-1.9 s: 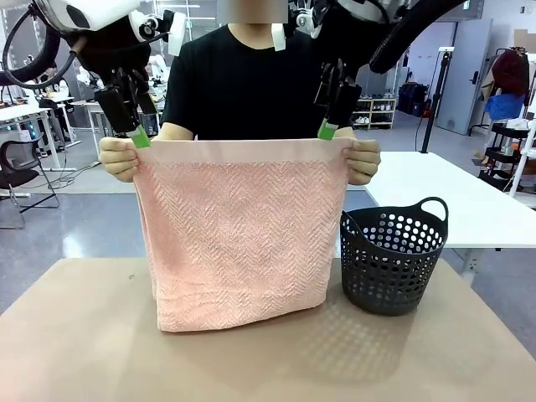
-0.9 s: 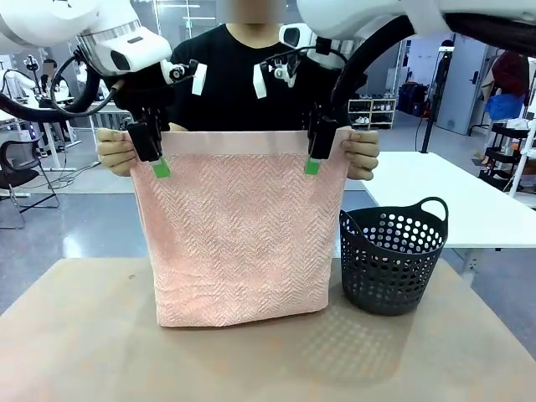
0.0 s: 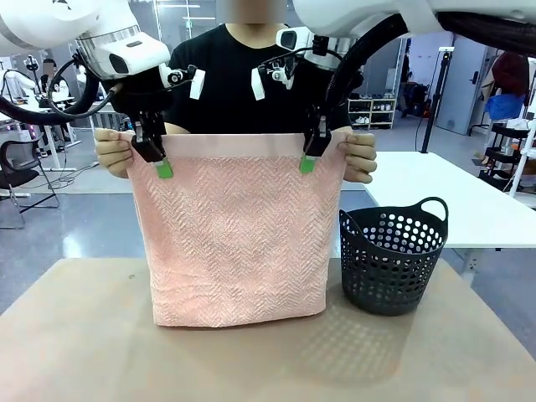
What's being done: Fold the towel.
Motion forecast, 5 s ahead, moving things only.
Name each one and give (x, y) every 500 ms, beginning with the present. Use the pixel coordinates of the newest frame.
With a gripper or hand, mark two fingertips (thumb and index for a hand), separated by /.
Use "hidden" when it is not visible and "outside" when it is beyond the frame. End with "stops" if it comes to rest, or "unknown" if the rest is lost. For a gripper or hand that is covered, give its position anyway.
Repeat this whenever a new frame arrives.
pink towel: (237, 226) (237, 226) (237, 227) (236, 227) (236, 223) (235, 205) (235, 183) (237, 168) (235, 182) (233, 189) (233, 189)
hand on the left: (127, 137)/(120, 136) (126, 136)/(119, 135) (123, 140)/(114, 140) (136, 225)/(131, 235) (155, 293)/(156, 310) (163, 218)/(160, 231) (169, 127)/(155, 137) (168, 109)/(157, 116) (157, 126)/(144, 135) (125, 137)/(108, 164) (127, 137)/(121, 156)
hand on the right: (341, 137)/(346, 138) (341, 137)/(347, 138) (342, 147)/(348, 149) (333, 222)/(338, 231) (320, 278)/(322, 293) (318, 212)/(321, 226) (322, 129)/(332, 138) (320, 111)/(329, 115) (327, 131)/(338, 137) (337, 135)/(337, 149) (336, 134)/(333, 146)

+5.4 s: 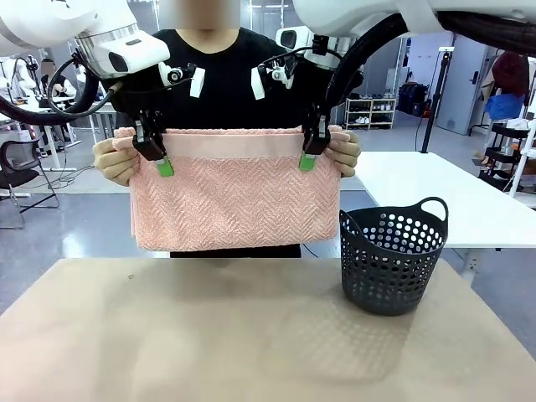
pink towel: (234, 188) (235, 188) (238, 184) (239, 183) (239, 183) (233, 217) (224, 261) (217, 296) (213, 300) (229, 302) (246, 306)
left gripper: (167, 175)/(167, 171) (167, 177)/(167, 164) (163, 163)/(167, 146) (106, 143)/(100, 135) (37, 122)/(17, 127) (21, 119)/(0, 126) (17, 120)/(0, 127) stops
right gripper: (306, 169)/(306, 166) (306, 172)/(305, 160) (310, 160)/(309, 140) (352, 135)/(364, 120) (403, 108)/(433, 100) (414, 105)/(449, 98) (416, 106)/(452, 101) stops
hand on the left: (128, 137)/(131, 149) (131, 137)/(134, 148) (132, 134)/(136, 143) (133, 133)/(138, 143) (135, 132)/(140, 143) (137, 180)/(137, 190) (139, 239)/(132, 248) (145, 287)/(129, 292) (160, 287)/(136, 285) (223, 256)/(214, 263) (267, 266)/(263, 283)
hand on the right: (335, 134)/(330, 144) (336, 134)/(331, 143) (341, 129)/(333, 138) (343, 130)/(334, 138) (344, 133)/(335, 140) (331, 180)/(326, 190) (315, 238)/(314, 252) (298, 284)/(303, 299) (277, 284)/(294, 286) (271, 285)/(285, 290) (281, 281)/(286, 293)

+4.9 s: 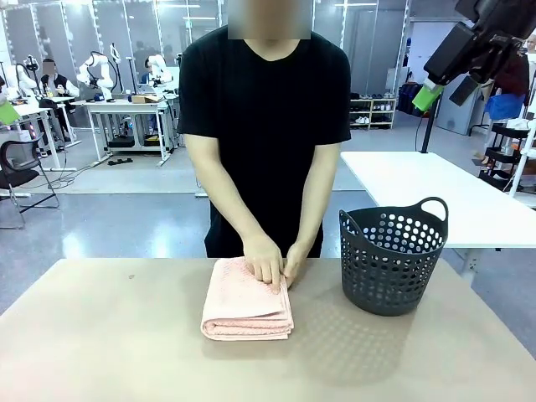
pink towel: (247, 301) (244, 326) (242, 336) stops
black perforated basket: (392, 259) (392, 259) (392, 259) (392, 259) (388, 233) (396, 181) (419, 162) (421, 162) stops
left gripper: (14, 121)/(0, 128) (14, 121)/(0, 128) (14, 121)/(0, 128) (14, 121)/(0, 128) (15, 121)/(0, 128) (38, 136)/(17, 145) (94, 180)/(62, 193) (146, 235)/(112, 254) (198, 290)/(162, 314) (204, 292)/(171, 319) (210, 295)/(180, 325)
hand on the left: (281, 272)/(276, 292) (211, 241)/(209, 248) (198, 253)/(192, 263) (200, 260)/(193, 272) (229, 262)/(223, 274) (299, 247)/(292, 258) (351, 225)/(343, 234) (352, 225)/(344, 234) (353, 224)/(346, 234) (352, 229)/(345, 238) (350, 233)/(344, 242)
hand on the right: (285, 276)/(286, 288) (265, 305)/(284, 314) (286, 273)/(293, 282) (331, 241)/(326, 244) (371, 199)/(359, 200) (381, 159)/(375, 168) (392, 148)/(390, 162) (393, 144)/(391, 161) (394, 141)/(393, 160) outside outside

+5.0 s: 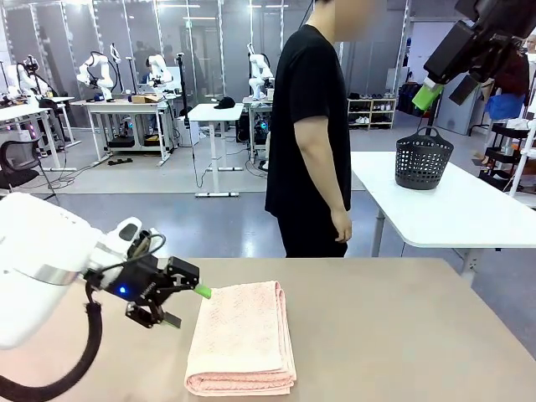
pink towel: (241, 340) (241, 340) (241, 340) (241, 340) (241, 340) (245, 338) (248, 337) (247, 337) (186, 334) (109, 330) (62, 332)
left gripper: (210, 295)/(180, 325) (224, 309)/(198, 340) (212, 318)/(183, 348) (215, 321)/(188, 350) (225, 324)/(201, 352) (224, 335)/(219, 344) (224, 333)/(221, 339) (224, 335)/(220, 341) (163, 333)/(160, 339) (87, 330)/(84, 337) (39, 334)/(35, 340)
hand on the left: (350, 233)/(344, 242) (344, 234)/(336, 245) (336, 250)/(327, 260) (339, 231)/(331, 241) (337, 219)/(330, 227) (340, 222)/(332, 230) (337, 227)/(329, 235) (335, 227)/(328, 236) stops

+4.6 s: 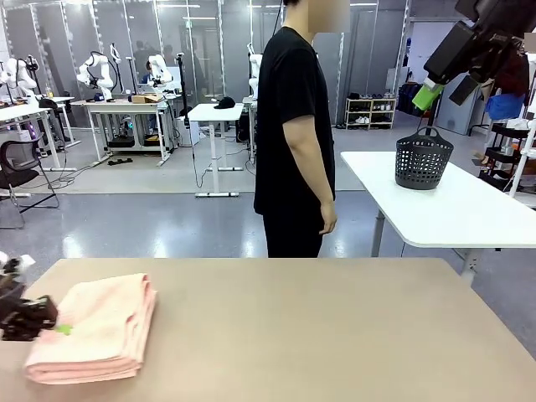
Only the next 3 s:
pink towel: (94, 329) (54, 332) stops
left gripper: (72, 330)/(69, 337) (30, 335)/(27, 341) (23, 325)/(5, 350) (10, 296)/(0, 322) (11, 289)/(0, 316) stops

